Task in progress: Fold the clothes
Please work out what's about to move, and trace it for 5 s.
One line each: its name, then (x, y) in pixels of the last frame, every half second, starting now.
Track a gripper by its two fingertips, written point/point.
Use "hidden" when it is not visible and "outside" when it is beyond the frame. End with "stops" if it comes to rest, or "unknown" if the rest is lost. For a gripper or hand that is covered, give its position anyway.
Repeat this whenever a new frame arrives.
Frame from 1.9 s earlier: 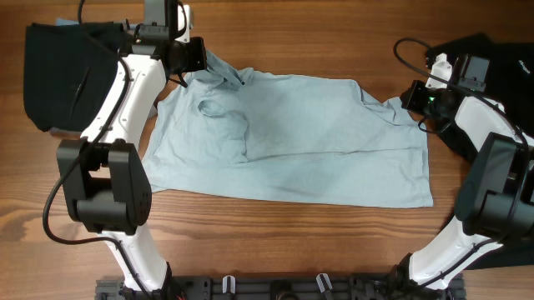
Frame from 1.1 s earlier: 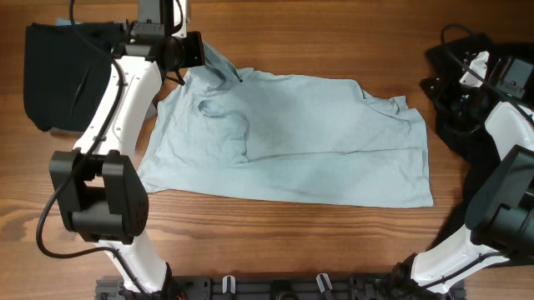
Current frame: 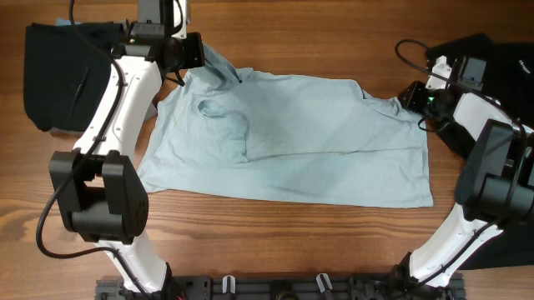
robot's left gripper: (194, 51)/(194, 51) (194, 51)/(195, 51) (194, 51)/(195, 51) (189, 43)/(189, 43) (179, 69)/(179, 69) (157, 88)/(157, 88) (155, 94)/(167, 91) (169, 110)/(183, 108) (171, 115)/(185, 113) (178, 115)/(181, 114) (181, 113)/(182, 113)
robot's right gripper: (398, 97)/(407, 101) (401, 101)/(401, 101) (418, 81)/(419, 81) (439, 69)/(439, 69) (442, 96)/(443, 96) (447, 98)/(447, 98) (445, 106)/(445, 106) (446, 103)/(446, 103) stops

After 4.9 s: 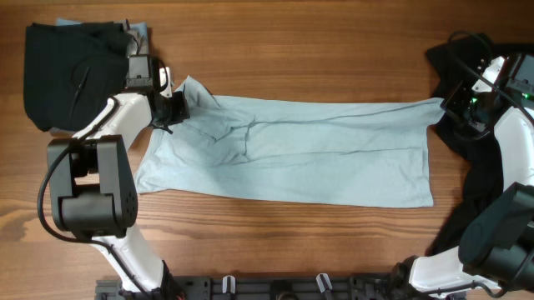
light blue t-shirt: (286, 148) (286, 148) (288, 147) (286, 148) (285, 149) (285, 149) (285, 148) (286, 143) (286, 147) (285, 156) (282, 161)
robot's left gripper: (181, 114)/(182, 113) (180, 109)/(180, 109) (172, 92)/(172, 92) (175, 92)/(175, 92) (173, 87)/(173, 87) (172, 84)/(172, 84) (169, 75)/(169, 75) (161, 59)/(161, 59) (165, 84)/(165, 84) (158, 119)/(158, 119) (146, 131)/(146, 131)
robot's right gripper: (446, 101)/(447, 102) (447, 101)/(447, 101) (446, 92)/(446, 92) (429, 90)/(437, 93) (414, 101)/(428, 107) (417, 105)/(422, 107) (422, 96)/(423, 96) (432, 72)/(433, 72) (423, 92)/(423, 92) (425, 120)/(425, 121) (432, 142)/(432, 142)

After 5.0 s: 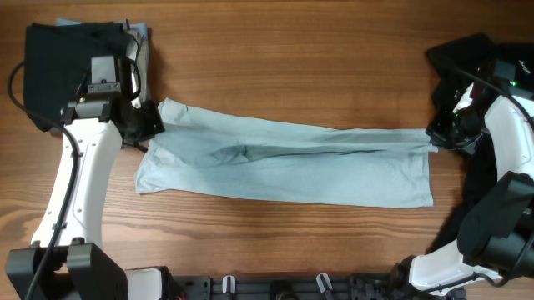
light blue t-shirt: (282, 161) (282, 161) (282, 162) (282, 162) (282, 162) (279, 163) (291, 157) (272, 157) stops
robot's left gripper: (146, 131)/(146, 131) (144, 142)/(144, 141) (129, 145)/(158, 136) (154, 139)/(179, 133) (162, 146)/(188, 141) stops
robot's right gripper: (432, 142)/(432, 142) (431, 150)/(431, 150) (418, 143)/(445, 159) (414, 143)/(441, 164) (403, 157)/(423, 175) (406, 169)/(406, 170) (420, 152)/(420, 152) (366, 149)/(366, 150) (352, 147)/(372, 154) (380, 148)/(382, 149) (335, 169)/(335, 170)

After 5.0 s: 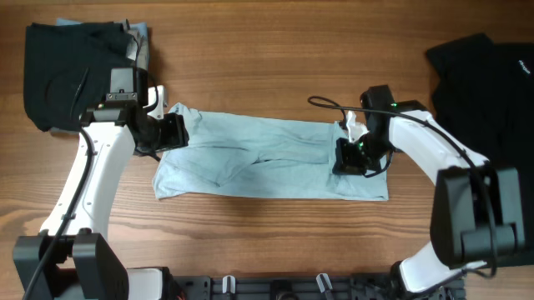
light blue t-shirt: (270, 157) (270, 157) (270, 157) (284, 156) (300, 154) (284, 155) (276, 155) stops
robot's left gripper: (163, 142)/(187, 138) (163, 143)/(187, 138) (163, 143)/(187, 138) (163, 142)/(187, 137) (163, 141)/(187, 136) (163, 141)/(187, 136) (163, 141)/(187, 136) (163, 141)/(187, 136) (163, 140)/(187, 135) (163, 140)/(187, 135) (176, 138)/(201, 133)
robot's right gripper: (335, 169)/(335, 170) (377, 138)/(397, 150) (369, 158)/(378, 164) (388, 157)/(389, 157) (390, 143)/(391, 143) (346, 143)/(347, 143) (314, 146)/(322, 146) (307, 149)/(331, 147) (316, 157)/(320, 156) (288, 166)/(304, 161) (325, 149)/(325, 149)

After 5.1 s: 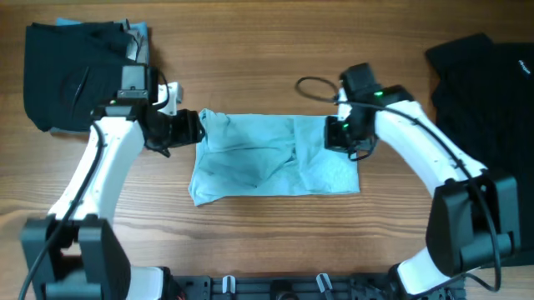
light blue t-shirt: (274, 155) (274, 155) (274, 156) (267, 160) (261, 163) (276, 162) (288, 163) (290, 164) (290, 164) (292, 164) (295, 163)
robot's left gripper: (180, 138)/(204, 134) (188, 157)/(217, 153) (210, 154)/(227, 153) (224, 158)/(224, 158) (193, 154)/(193, 154) (260, 151)/(261, 151) (311, 159)/(311, 159) (302, 158)/(334, 164) (265, 129)/(265, 129) (268, 146)/(268, 146) (324, 162)/(328, 163)
robot's right gripper: (331, 147)/(331, 147) (332, 158)/(332, 158) (331, 157)/(332, 157) (331, 157)/(331, 157) (349, 148)/(349, 148) (355, 145)/(356, 145) (356, 145)/(356, 145) (356, 146)/(356, 146) (345, 143)/(346, 143) (363, 137)/(364, 137) (361, 136)/(364, 137)

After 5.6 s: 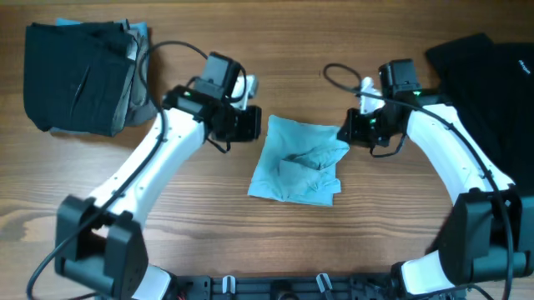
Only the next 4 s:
robot's left gripper: (259, 133)/(259, 133) (311, 189)/(311, 189) (275, 150)/(288, 153) (236, 169)/(253, 170) (243, 175)/(258, 177) (249, 180)/(262, 183) (249, 184)/(261, 186) (254, 190)/(267, 194) (258, 202)/(259, 202)
robot's right gripper: (341, 134)/(345, 136) (349, 128)/(353, 130) (334, 139)/(344, 141) (322, 169)/(336, 170) (327, 197)/(340, 200) (316, 216)/(329, 219) (319, 214)/(319, 214) (330, 191)/(331, 191) (335, 194)/(335, 194)

